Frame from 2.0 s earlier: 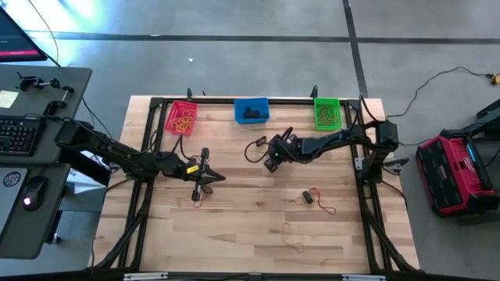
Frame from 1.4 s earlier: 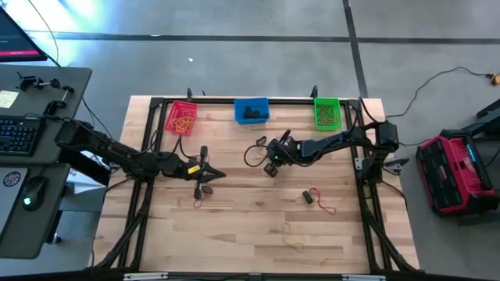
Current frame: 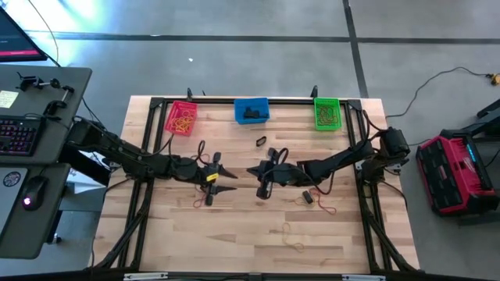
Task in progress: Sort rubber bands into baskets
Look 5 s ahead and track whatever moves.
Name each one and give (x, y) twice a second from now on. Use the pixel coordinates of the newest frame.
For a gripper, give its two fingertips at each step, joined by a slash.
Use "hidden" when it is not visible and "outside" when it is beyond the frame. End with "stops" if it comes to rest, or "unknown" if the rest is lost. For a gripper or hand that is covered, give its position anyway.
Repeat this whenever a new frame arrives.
yellow rubber band: (246, 174) (244, 176) (241, 180) (241, 180) (240, 181) (240, 181) (237, 172) (232, 160) hidden (184, 119) (183, 121)
robot's left gripper: (238, 179)/(236, 189) (239, 179)/(237, 189) (239, 176)/(238, 185) (239, 175)/(239, 184) (243, 179)/(242, 184) (242, 180)/(241, 184) (241, 174)/(241, 174) (220, 138)/(220, 138) (191, 114)/(191, 114) (176, 107)/(176, 107) (171, 108)/(171, 108)
robot's right gripper: (247, 170)/(247, 170) (246, 173)/(246, 173) (244, 178)/(244, 178) (243, 178)/(243, 178) (243, 180)/(243, 180) (243, 180)/(243, 180) (243, 180)/(244, 175) (248, 177)/(251, 169) stops

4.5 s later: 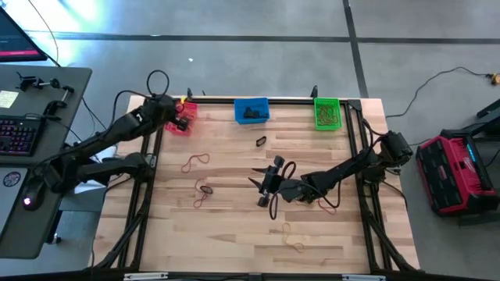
robot's left gripper: (176, 107)/(176, 107) (171, 108)/(171, 108) (172, 102)/(172, 102) (176, 109)/(176, 109) (175, 109)/(180, 113) (202, 120)/(203, 121) (221, 142)/(221, 143) (224, 162)/(224, 162) (240, 153)/(240, 153) (250, 144)/(250, 144) (253, 141)/(254, 147)
robot's right gripper: (249, 178)/(252, 170) (248, 177)/(251, 170) (248, 176)/(251, 168) (248, 177)/(251, 169) (248, 178)/(251, 171) (254, 187)/(254, 186) (266, 210)/(266, 210) (281, 222)/(282, 221) (284, 205)/(285, 202) (284, 194)/(284, 194) (280, 190)/(280, 190)

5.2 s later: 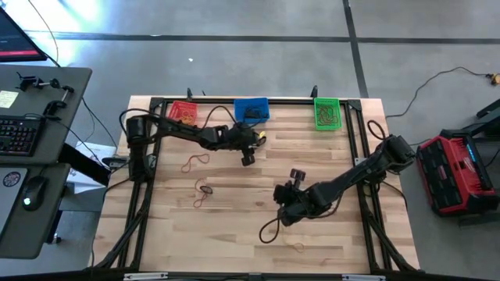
small black rubber band: (261, 141) (261, 141) (261, 141) (260, 133) hidden hidden (246, 112) stops
robot's left gripper: (255, 140)/(257, 148) (258, 138)/(260, 146) (259, 140)/(259, 141) (258, 139)/(258, 139) (247, 108)/(247, 108) (247, 110)/(247, 111) (244, 110)/(244, 111) (243, 111)/(244, 113) (245, 126)/(245, 126) (239, 153)/(239, 153) (237, 163)/(237, 163)
robot's right gripper: (278, 189)/(279, 189) (276, 194)/(276, 194) (276, 197)/(276, 197) (275, 197)/(275, 197) (272, 191)/(272, 191) (269, 189)/(269, 189) (267, 190)/(267, 190) (266, 189)/(266, 189) (264, 191)/(264, 191) (287, 197)/(287, 197) (308, 198)/(308, 197)

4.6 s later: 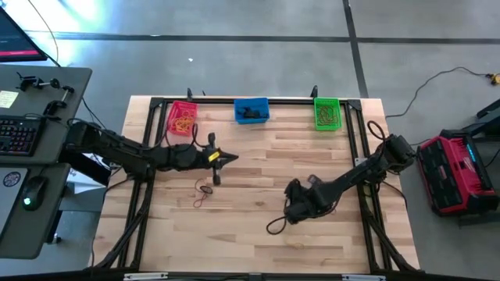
robot's left gripper: (238, 157)/(238, 157) (237, 163)/(237, 163) (237, 163)/(237, 163) (237, 163)/(237, 163) (236, 164)/(236, 164) (230, 165)/(230, 165) stops
robot's right gripper: (295, 196)/(295, 196) (308, 199)/(308, 198) (304, 203)/(311, 196) (307, 203)/(311, 199) (298, 191)/(298, 191) (270, 158)/(270, 158) (261, 122)/(261, 122) (257, 115)/(257, 115) (258, 114)/(258, 114) stops

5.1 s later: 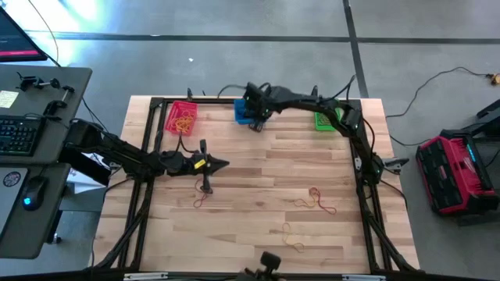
robot's left gripper: (229, 163)/(229, 163) (227, 159)/(227, 159) (226, 161)/(226, 161) (226, 161)/(226, 161) (226, 162)/(226, 162) (222, 164)/(222, 164) (202, 166)/(202, 166) (193, 162)/(195, 165) (194, 156)/(196, 159) stops
robot's right gripper: (259, 116)/(259, 115) (252, 114)/(252, 114) (263, 128)/(263, 128) (263, 123)/(263, 123) (260, 124)/(260, 124) (248, 136)/(248, 136) (248, 161)/(248, 161) (248, 174)/(248, 174) (248, 179)/(248, 179) stops

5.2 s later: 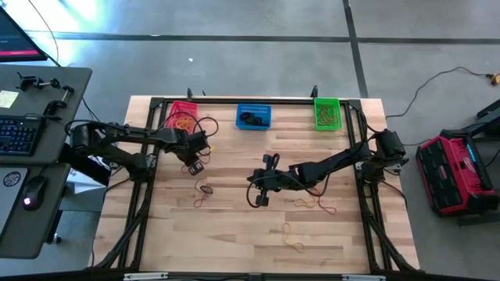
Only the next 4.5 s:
red rubber band: (195, 162) (197, 164) (208, 164) (224, 167) (233, 169) (232, 170) (234, 172) (239, 173) stops
robot's left gripper: (192, 158)/(193, 160) (195, 162)/(195, 162) (206, 160)/(206, 160) (226, 161)/(226, 161) (230, 162)/(230, 162) (229, 163)/(229, 163) (232, 165)/(232, 165) (237, 166)/(237, 166) stops
robot's right gripper: (247, 179)/(247, 179) (248, 179)/(248, 179) (247, 178)/(247, 178) (240, 180)/(242, 171) (236, 179)/(240, 167) (240, 177)/(245, 165) (239, 177)/(243, 165) (234, 180)/(237, 167) (232, 173)/(235, 163) (234, 169)/(234, 169)

